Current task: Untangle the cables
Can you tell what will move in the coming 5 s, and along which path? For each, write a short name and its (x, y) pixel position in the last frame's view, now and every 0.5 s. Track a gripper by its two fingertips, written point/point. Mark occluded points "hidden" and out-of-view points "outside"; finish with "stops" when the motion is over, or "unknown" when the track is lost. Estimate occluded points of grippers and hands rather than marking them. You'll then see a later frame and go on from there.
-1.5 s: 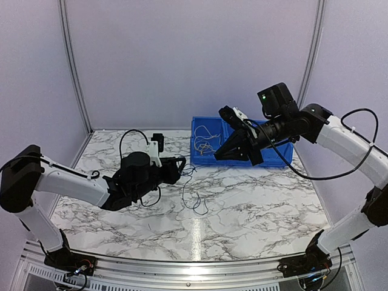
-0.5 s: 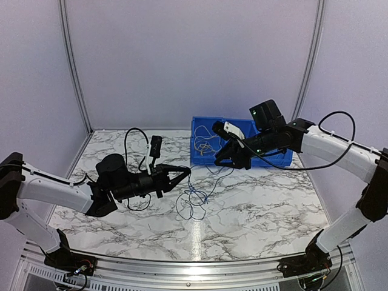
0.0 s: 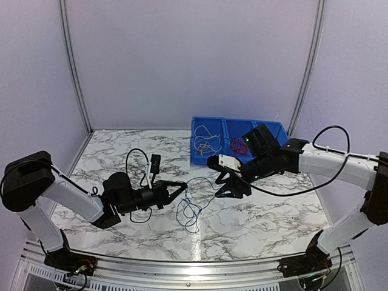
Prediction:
thin blue cable: (195, 205) (200, 209) (205, 213) (207, 215) (208, 217) (203, 210) (195, 200) (194, 200) (199, 198) stops
thin dark blue cable: (190, 207) (192, 210) (195, 213) (197, 215) (199, 217) (198, 210) (191, 201) (190, 201) (195, 198) (198, 196) (198, 196)
robot's left gripper: (185, 185)/(185, 185) (161, 196)/(165, 196) (189, 214)/(195, 217) (202, 217)/(210, 221) (214, 217)/(217, 218) (207, 205)/(207, 205) (198, 195)/(198, 195) (200, 195)/(200, 194) (211, 183)/(211, 183) stops
robot's right gripper: (216, 195)/(216, 183) (221, 200)/(223, 189) (224, 203)/(225, 193) (224, 207)/(224, 197) (224, 207)/(224, 196) (221, 194)/(220, 184) (211, 204)/(207, 187) (212, 211)/(206, 196) (212, 204)/(208, 189) (212, 195)/(209, 181) (209, 189)/(207, 176)

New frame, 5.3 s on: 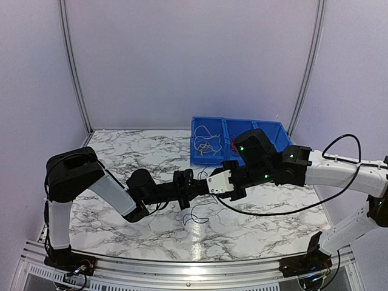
robot's left gripper: (211, 185)/(211, 185) (208, 190)/(207, 185) (177, 182)/(180, 180) (188, 187)/(195, 191) (201, 183)/(207, 188) (209, 186)/(210, 186) (208, 187)/(209, 187) (210, 188)/(210, 189) (209, 189)/(209, 189) (194, 183)/(194, 183) (186, 183)/(187, 183)
robot's right gripper: (209, 192)/(206, 182) (205, 187)/(205, 187) (210, 179)/(210, 179) (208, 181)/(208, 181) (208, 181)/(208, 181) (208, 180)/(208, 180) (213, 183)/(212, 178) (213, 185)/(211, 179) (210, 189)/(210, 188) (210, 188)/(210, 188) (208, 186)/(208, 186)

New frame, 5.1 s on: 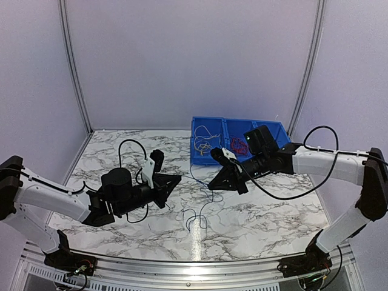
thin blue cable: (201, 202) (198, 203) (199, 202) (200, 202) (201, 201) (200, 201) (202, 200) (202, 198) (203, 194) stops
thin dark blue cable: (193, 192) (173, 181) (142, 162) (141, 161) (156, 176) (176, 185) (190, 187) (194, 187) stops
robot's left gripper: (179, 177)/(180, 177) (157, 167)/(158, 168) (97, 143)/(97, 143) (82, 145)/(83, 145) (123, 153)/(137, 156) (176, 174)/(189, 177) (196, 173)/(206, 172) (197, 177)/(206, 174) (198, 179)/(206, 174) (204, 177)/(212, 172) (203, 177)/(209, 173)
robot's right gripper: (210, 187)/(210, 187) (211, 190)/(211, 189) (212, 188)/(212, 188) (213, 180)/(213, 180) (216, 183)/(216, 183) (214, 181)/(214, 181) (213, 178)/(213, 177) (214, 174)/(214, 174) (216, 168)/(216, 168) stops

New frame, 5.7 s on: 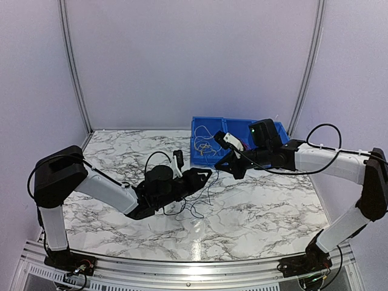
thin blue cable: (202, 190) (202, 191) (202, 191) (203, 190) (205, 188) (204, 183) (202, 188) (200, 194) (197, 199) stops
robot's left gripper: (204, 176)/(210, 172) (207, 172)/(212, 168) (209, 169)/(211, 167) (209, 168)/(210, 168) (209, 169)/(212, 166) (202, 169)/(205, 166) (165, 160)/(168, 157) (180, 165)/(188, 163) (192, 169)/(201, 169) (198, 172)/(206, 172) (197, 178)/(206, 178)
robot's right gripper: (216, 167)/(216, 166) (214, 168)/(214, 168) (214, 168)/(214, 168) (213, 168)/(213, 168) (212, 169)/(212, 168) (210, 168)/(210, 167) (209, 173)/(209, 173) (209, 172)/(209, 172) (209, 174)/(209, 174) (209, 174)/(209, 174) (211, 171)/(211, 171)

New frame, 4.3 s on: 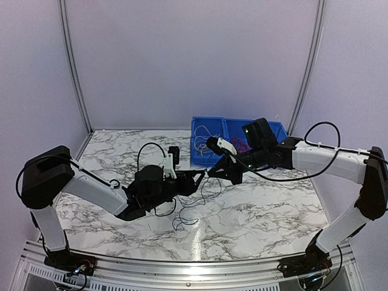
thin blue cable: (198, 199) (198, 199) (198, 199) (198, 198) (198, 198) (203, 194) (197, 206) (184, 236) (184, 236) (184, 236) (184, 228)
thin dark blue cable: (192, 192) (193, 192) (192, 192) (192, 192) (193, 192) (190, 196) (188, 196) (192, 218) (192, 218) (192, 218) (187, 214)
robot's left gripper: (195, 173)/(204, 173) (198, 174)/(206, 174) (196, 177)/(205, 177) (197, 173)/(206, 173) (203, 169)/(209, 168) (204, 167)/(211, 166) (189, 164)/(196, 163) (172, 154)/(177, 152) (150, 173)/(160, 172) (131, 198)/(141, 197) (127, 202)/(137, 201)
robot's right gripper: (209, 174)/(209, 174) (210, 173)/(210, 173) (211, 171)/(211, 171) (211, 171)/(211, 171) (209, 172)/(209, 172) (208, 179)/(208, 176) (206, 208)/(201, 197) (213, 228)/(207, 220) (203, 224)/(197, 210) (174, 240)/(169, 227) (167, 219)/(167, 219)

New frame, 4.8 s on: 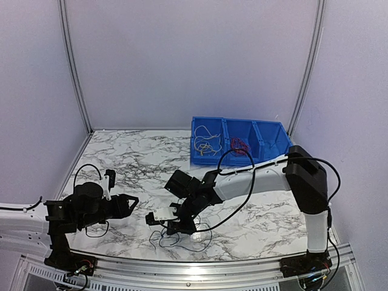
thin blue cable: (183, 234) (186, 214) (189, 202) (192, 199) (196, 195) (196, 192) (215, 178) (250, 147) (278, 123) stops
thin dark blue cable: (190, 218) (182, 207) (179, 199) (179, 196) (176, 193) (172, 195) (173, 192) (154, 176) (118, 168) (87, 186) (96, 197)
robot's left gripper: (128, 201)/(138, 200) (134, 199)/(145, 201) (159, 189)/(170, 195) (169, 187)/(170, 187) (159, 179)/(159, 179) (153, 176)/(153, 176) (148, 177)/(148, 177) (138, 172)/(138, 172) (87, 162)/(87, 162) (71, 164)/(71, 164) (111, 168)/(111, 168)
robot's right gripper: (169, 233)/(169, 233) (173, 193)/(173, 193) (176, 190)/(176, 190) (179, 185)/(179, 185) (190, 184)/(190, 184) (192, 185)/(192, 185) (220, 145)/(220, 145) (260, 114)/(260, 114) (294, 87)/(294, 87) (293, 84)/(293, 84) (285, 87)/(285, 87)

